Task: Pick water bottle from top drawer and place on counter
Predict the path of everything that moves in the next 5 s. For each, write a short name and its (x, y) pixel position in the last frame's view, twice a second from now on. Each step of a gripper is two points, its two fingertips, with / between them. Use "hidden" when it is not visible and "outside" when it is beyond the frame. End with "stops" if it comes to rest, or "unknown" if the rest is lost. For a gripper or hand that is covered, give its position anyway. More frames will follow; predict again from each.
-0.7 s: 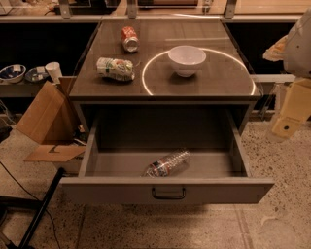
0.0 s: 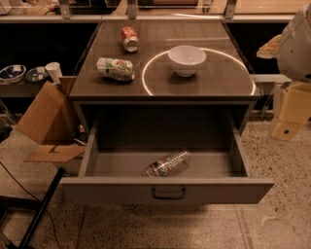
clear plastic water bottle: (167, 164) (167, 164) (167, 164) (167, 164) (167, 164) (167, 164) (167, 164) (167, 164) (165, 164) (163, 161) (162, 160)
robot gripper with yellow fingers: (258, 54)/(275, 143) (225, 63)/(256, 143) (192, 72)/(237, 144) (178, 93)/(230, 151) (167, 113)/(222, 158) (156, 131)/(210, 164) (143, 141)/(194, 170) (139, 143)/(185, 174) (141, 143)/(179, 171) (152, 143)/(178, 163) (178, 138)/(190, 148)

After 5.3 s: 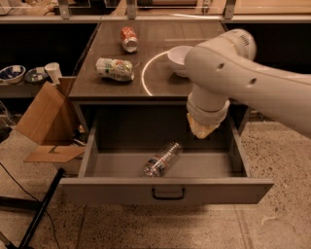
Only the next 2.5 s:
robot gripper with yellow fingers: (195, 134)/(201, 138) (211, 133)/(216, 137) (218, 133)/(225, 137) (209, 136)/(215, 140) (197, 133)/(209, 144) (187, 130)/(205, 147)

